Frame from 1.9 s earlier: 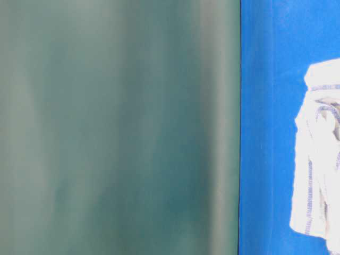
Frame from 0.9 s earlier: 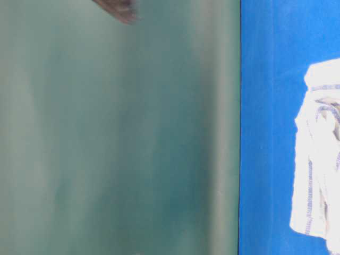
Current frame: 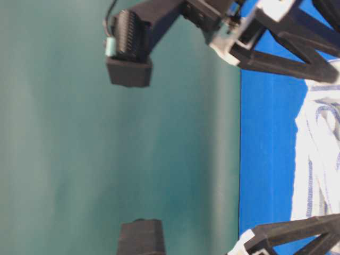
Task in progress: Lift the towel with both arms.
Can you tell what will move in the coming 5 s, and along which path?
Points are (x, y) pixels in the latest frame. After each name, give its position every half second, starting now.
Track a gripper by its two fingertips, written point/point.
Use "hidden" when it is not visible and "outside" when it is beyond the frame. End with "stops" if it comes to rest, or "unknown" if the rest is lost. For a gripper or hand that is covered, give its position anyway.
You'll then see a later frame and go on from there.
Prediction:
white towel with blue stripes: (322, 155) (323, 156) (268, 148) (174, 134) (80, 120) (100, 120) (230, 124) (321, 127) (321, 127) (321, 127) (321, 131)
right gripper: (336, 76)/(339, 56) (339, 79)/(339, 70) outside outside outside outside (10, 59)/(13, 54) (113, 60)/(125, 41) (276, 54)/(284, 32) (339, 48)/(339, 35) (339, 49)/(339, 41)
left gripper: (339, 218)/(339, 234) (339, 225)/(339, 233) (268, 229)/(268, 234) (143, 230)/(145, 237) (18, 232)/(21, 240) (14, 233)/(19, 243) (33, 223)/(39, 232) (138, 211)/(150, 230) (282, 204)/(290, 230) (339, 198)/(339, 222) (336, 200)/(339, 217)

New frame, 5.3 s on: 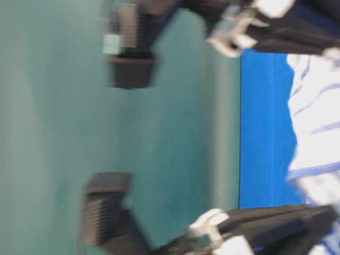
white towel with blue stripes: (321, 138) (223, 130) (101, 125) (98, 123) (186, 122) (318, 127) (320, 134) (321, 133) (321, 132) (318, 135) (266, 151)
right gripper: (339, 52)/(339, 47) (118, 52)/(124, 45) outside outside outside outside (118, 53)/(114, 42) (257, 39)/(255, 29) (339, 29)/(339, 20) (332, 26)/(334, 19) (227, 30)/(232, 24)
left gripper: (329, 209)/(337, 215) (138, 224)/(144, 231) outside outside outside outside (137, 207)/(130, 233) (264, 200)/(261, 224) (339, 193)/(339, 208) (320, 201)/(323, 206) (207, 221)/(213, 226)

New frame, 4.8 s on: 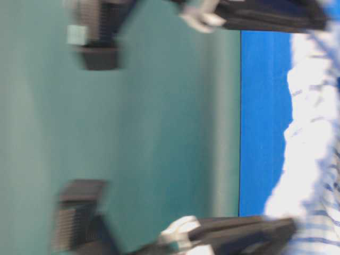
white towel with blue stripes: (314, 143) (191, 162) (126, 166) (153, 159) (247, 145) (307, 135) (308, 135) (308, 135) (308, 137) (238, 143) (148, 151)
right gripper: (320, 27)/(325, 21) (84, 35)/(90, 29) outside outside outside outside outside (287, 44)/(322, 31) (329, 42)/(337, 31) (238, 36)/(239, 27) (107, 29)/(108, 22)
left gripper: (290, 221)/(296, 226) (82, 220)/(85, 226) outside outside outside outside outside (296, 184)/(337, 199) (324, 173)/(339, 181) (232, 187)/(239, 194) (104, 210)/(108, 216)

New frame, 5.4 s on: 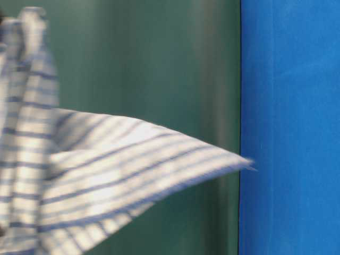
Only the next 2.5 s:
white towel with blue stripes: (74, 157) (63, 165) (164, 148) (310, 121) stops
right gripper: (0, 23)/(2, 18) outside outside outside outside (146, 41)/(158, 28)
left gripper: (0, 228)/(2, 234) outside outside outside outside (165, 208)/(175, 233)

